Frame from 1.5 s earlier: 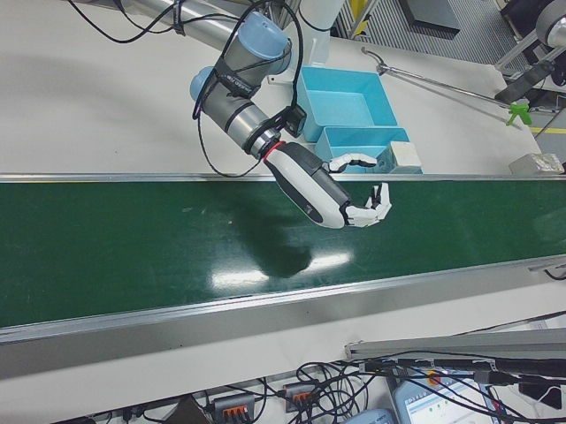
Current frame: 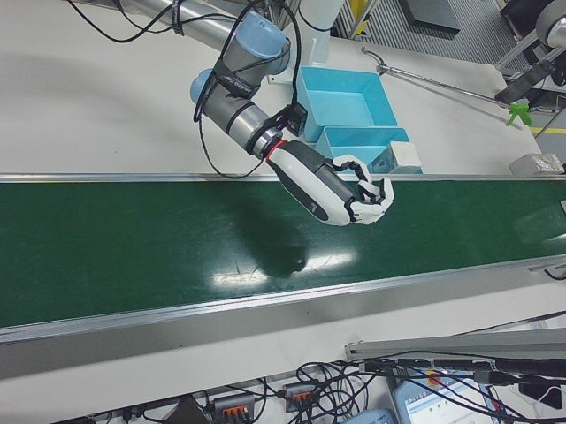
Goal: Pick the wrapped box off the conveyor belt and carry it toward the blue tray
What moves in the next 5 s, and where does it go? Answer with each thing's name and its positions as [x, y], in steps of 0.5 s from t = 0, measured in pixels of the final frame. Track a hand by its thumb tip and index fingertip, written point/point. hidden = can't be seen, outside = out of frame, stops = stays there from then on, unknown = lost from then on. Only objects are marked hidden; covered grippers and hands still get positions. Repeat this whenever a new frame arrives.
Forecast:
plastic-wrapped white box: [564, 207] [563, 208] [562, 210] [560, 211] [557, 210] [555, 209] [552, 208] [549, 207] [546, 206] [542, 206] [538, 206]
white five-fingered robot hand: [364, 181]/[386, 178] [362, 164]/[388, 198] [359, 146]/[390, 217] [355, 137]/[387, 230] [348, 143]/[378, 234] [344, 152]/[369, 236] [341, 157]/[365, 238] [342, 155]/[368, 238] [343, 153]/[371, 238] [349, 152]/[379, 235] [358, 151]/[388, 230]

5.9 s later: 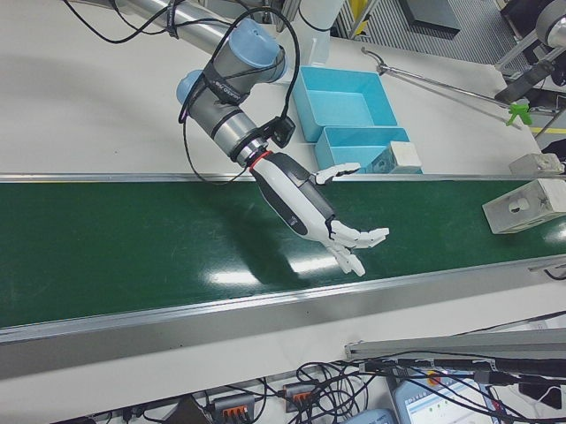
plastic-wrapped white box: [528, 206] [520, 206] [513, 206] [505, 207] [497, 207] [489, 207] [480, 208] [471, 208] [461, 209] [452, 209] [442, 209]
white five-fingered robot hand: [360, 165]/[389, 231] [361, 166]/[389, 233] [362, 166]/[390, 235] [363, 164]/[391, 237] [366, 151]/[394, 236] [367, 149]/[395, 235] [368, 148]/[396, 233] [366, 149]/[393, 231] [364, 151]/[390, 230] [362, 153]/[387, 232] [361, 156]/[385, 234]

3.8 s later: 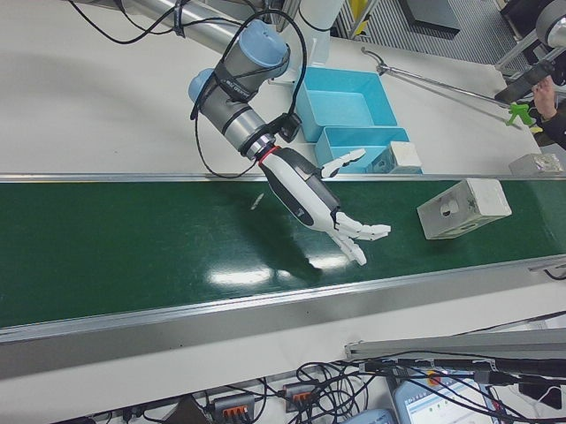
plastic-wrapped white box: [464, 208] [455, 209] [446, 209] [436, 209] [427, 209] [416, 210] [405, 210] [394, 210] [384, 210] [374, 209] [365, 207]
white five-fingered robot hand: [364, 150]/[391, 229] [363, 153]/[388, 231] [361, 155]/[386, 233] [360, 157]/[383, 235] [358, 165]/[386, 235] [359, 166]/[386, 237] [361, 165]/[385, 239] [362, 165]/[384, 241] [361, 168]/[383, 242] [359, 172]/[382, 242] [350, 176]/[381, 233]

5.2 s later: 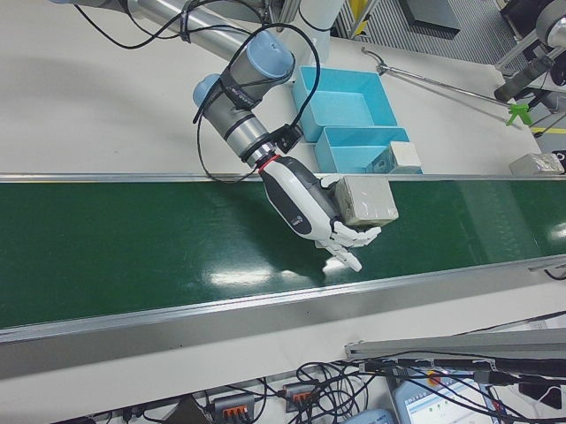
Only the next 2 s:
plastic-wrapped white box: [361, 206] [371, 178] [381, 149] [389, 124] [387, 108]
white five-fingered robot hand: [346, 178]/[380, 229] [353, 155]/[388, 198] [360, 132]/[395, 167] [366, 112]/[401, 138] [367, 99]/[400, 121]

